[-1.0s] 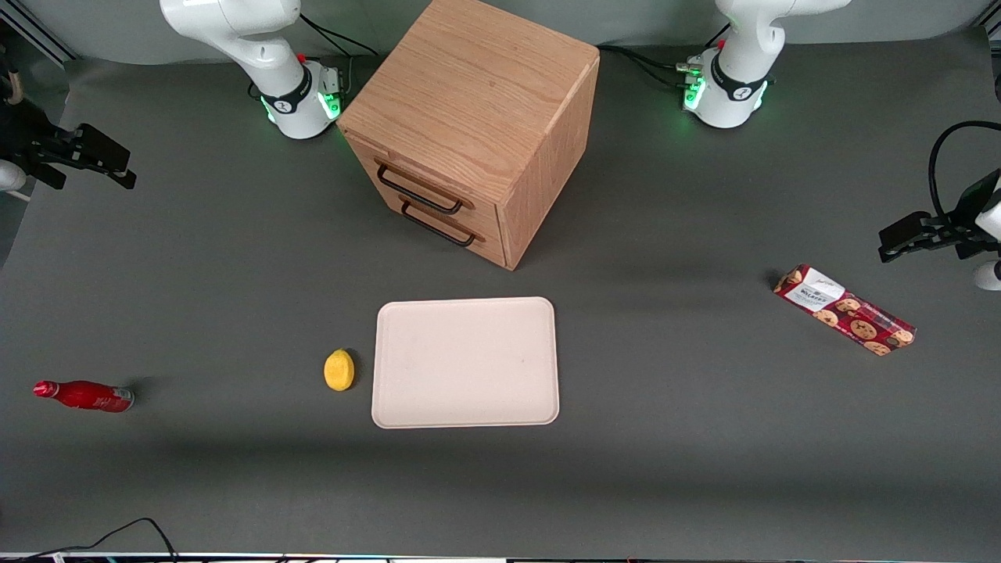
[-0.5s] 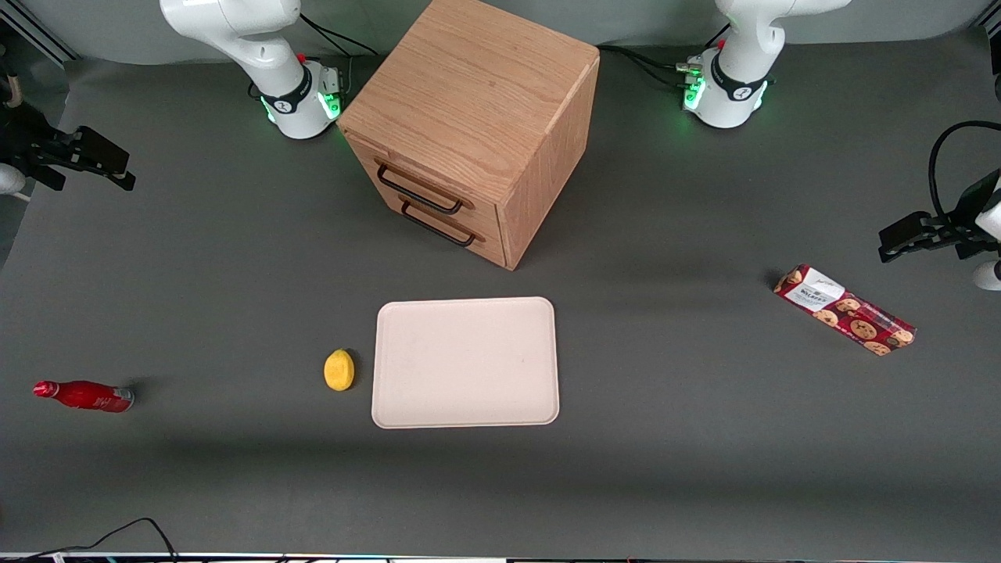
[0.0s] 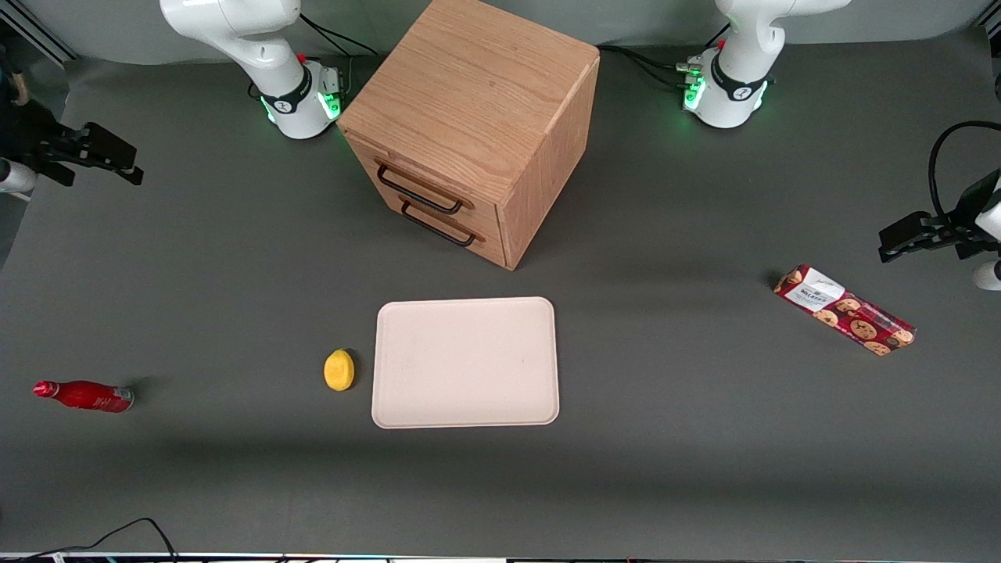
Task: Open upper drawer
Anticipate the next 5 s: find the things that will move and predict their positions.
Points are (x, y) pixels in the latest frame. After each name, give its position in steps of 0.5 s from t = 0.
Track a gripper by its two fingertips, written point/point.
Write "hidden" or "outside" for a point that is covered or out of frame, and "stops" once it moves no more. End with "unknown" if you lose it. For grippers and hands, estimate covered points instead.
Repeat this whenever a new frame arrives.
wooden upper drawer with black handle: (465, 127) (465, 127) (465, 127) (465, 127) (465, 127) (465, 127) (465, 127) (465, 127) (465, 127) (454, 143) (438, 167)
gripper: (76, 181)/(139, 180) (193, 169)/(255, 154) (267, 169)/(324, 148) (310, 198)/(342, 149) (331, 206)/(356, 156) (368, 221)/(391, 174) (387, 228)/(410, 184) (392, 228)/(415, 186) (396, 234)/(419, 194) (383, 250)/(408, 210) (358, 276)/(387, 238)

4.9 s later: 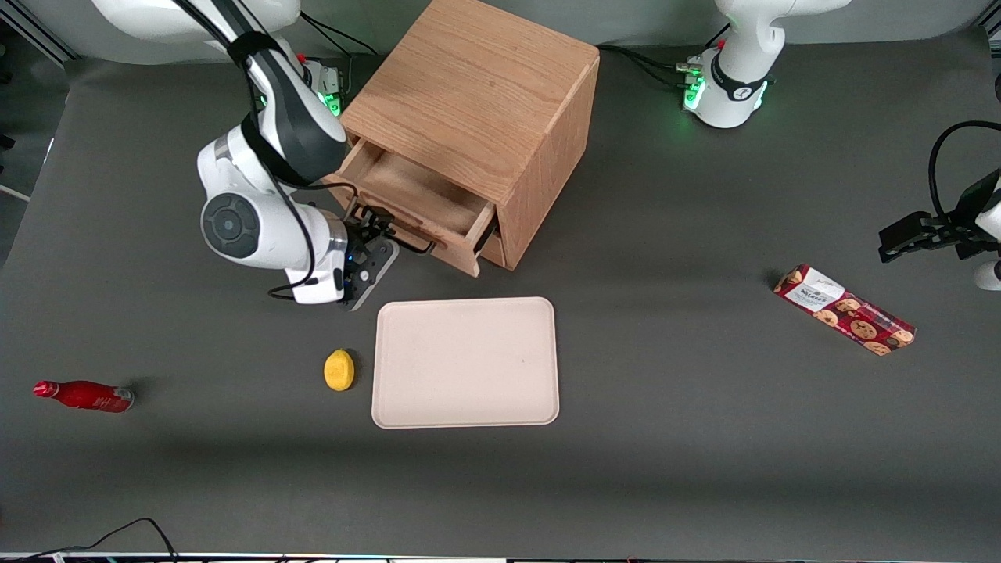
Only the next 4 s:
wooden upper drawer with black handle: (441, 163) (426, 185) (401, 221) (392, 236) (387, 243) stops
gripper: (362, 271)/(390, 232) (346, 299)/(376, 261) (304, 333)/(335, 293) (289, 355)/(319, 313) (293, 365)/(318, 319) (261, 348)/(293, 301) (187, 236)/(242, 207) (134, 158)/(194, 138) (124, 165)/(186, 159)

